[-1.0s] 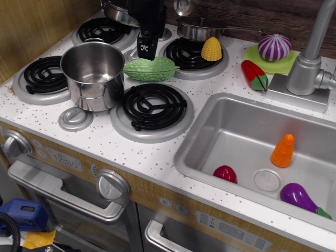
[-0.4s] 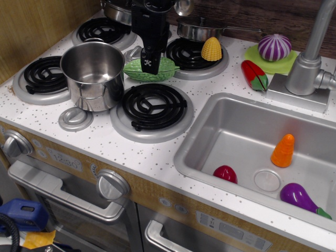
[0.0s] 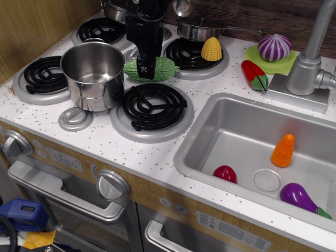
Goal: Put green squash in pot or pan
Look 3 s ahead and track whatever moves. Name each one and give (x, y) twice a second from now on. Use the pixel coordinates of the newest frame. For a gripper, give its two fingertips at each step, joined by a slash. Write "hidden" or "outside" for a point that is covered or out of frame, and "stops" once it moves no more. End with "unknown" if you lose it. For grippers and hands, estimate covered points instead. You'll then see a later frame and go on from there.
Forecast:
green bumpy squash: (151, 69) (150, 71) (149, 71) (145, 58) (139, 38) (117, 41) (96, 46)
black robot gripper: (146, 78)/(151, 57) (148, 82)/(152, 64) (148, 82)/(151, 66) (145, 70)/(148, 54) (138, 50)/(143, 35) (117, 55)/(122, 39) (94, 60)/(100, 44)

